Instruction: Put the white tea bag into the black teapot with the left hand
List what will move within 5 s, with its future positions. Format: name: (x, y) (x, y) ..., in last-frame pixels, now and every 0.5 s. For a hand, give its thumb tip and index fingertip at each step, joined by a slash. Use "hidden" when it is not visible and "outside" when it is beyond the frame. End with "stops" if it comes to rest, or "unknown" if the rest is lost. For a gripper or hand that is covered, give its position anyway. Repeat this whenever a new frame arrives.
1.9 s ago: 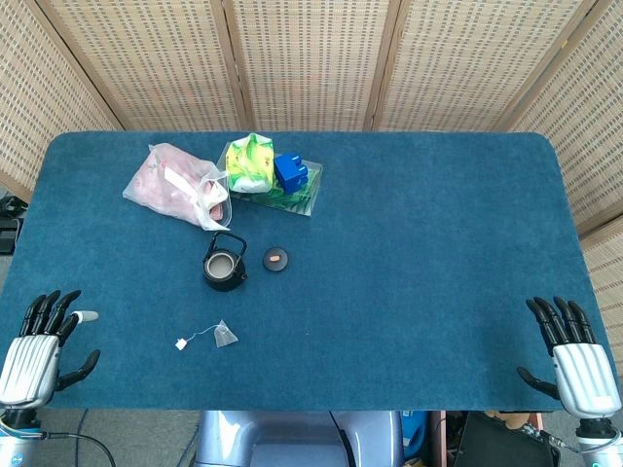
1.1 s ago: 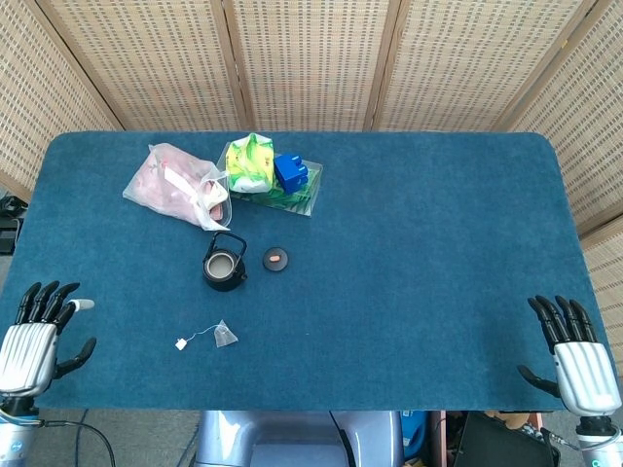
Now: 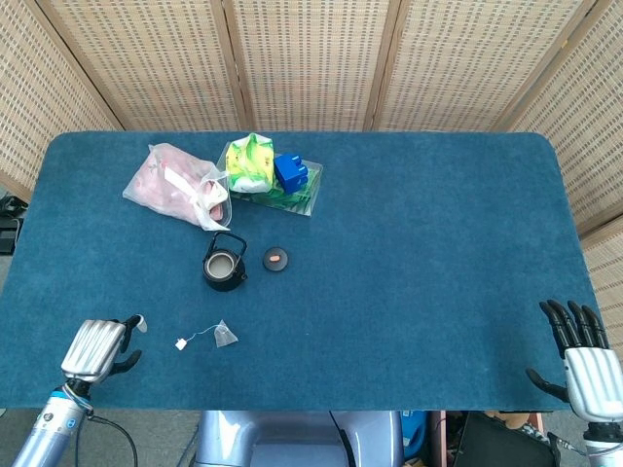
left robot hand: (140, 351)/(145, 330) (158, 354)/(163, 335) (173, 354)/(177, 338) (179, 353)/(182, 339) (183, 350)/(186, 339) (184, 349)/(185, 340) (185, 348)/(184, 341) (185, 343)/(184, 340) (186, 340)/(185, 338) (180, 323)/(180, 320) (177, 300)/(176, 297)
right robot hand: (528, 370)/(540, 303) (532, 372)/(545, 304) (537, 375)/(553, 307) (543, 376)/(560, 309) (547, 377)/(567, 310) (548, 377)/(567, 310) (549, 378)/(569, 311) stops

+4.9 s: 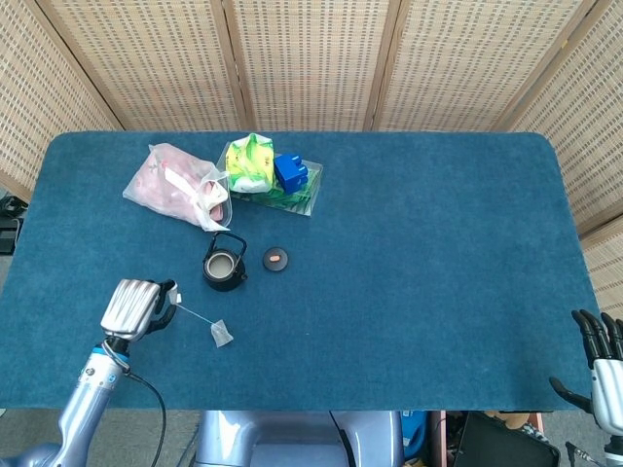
white tea bag: (220, 333) (203, 291) (210, 274) (203, 262) (206, 257) (221, 246) (220, 261) stops
left robot hand: (175, 305)/(174, 302) (183, 284)/(181, 280) (186, 258)/(184, 254) (184, 245)/(182, 241) (187, 238)/(186, 233) (197, 231)/(195, 227) (192, 248)/(191, 245) (181, 280)/(180, 277) (174, 299)/(175, 295) (173, 306)/(184, 274) (180, 293)/(200, 265)

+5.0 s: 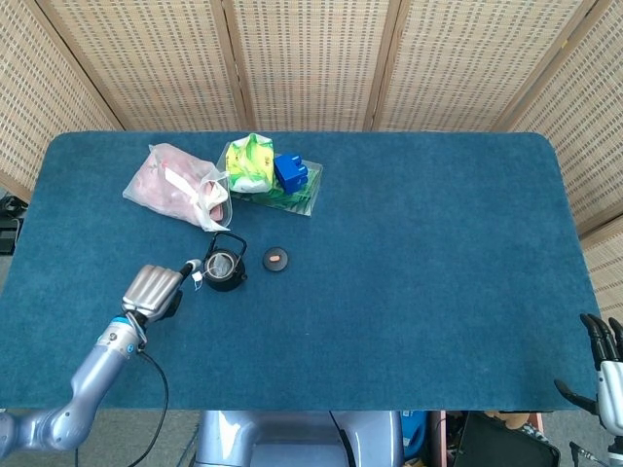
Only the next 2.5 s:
left robot hand: (180, 293)/(200, 265) (197, 290)/(213, 266) (203, 294)/(219, 269) (200, 286)/(217, 256) (184, 279)/(201, 244) (134, 280)/(143, 237)

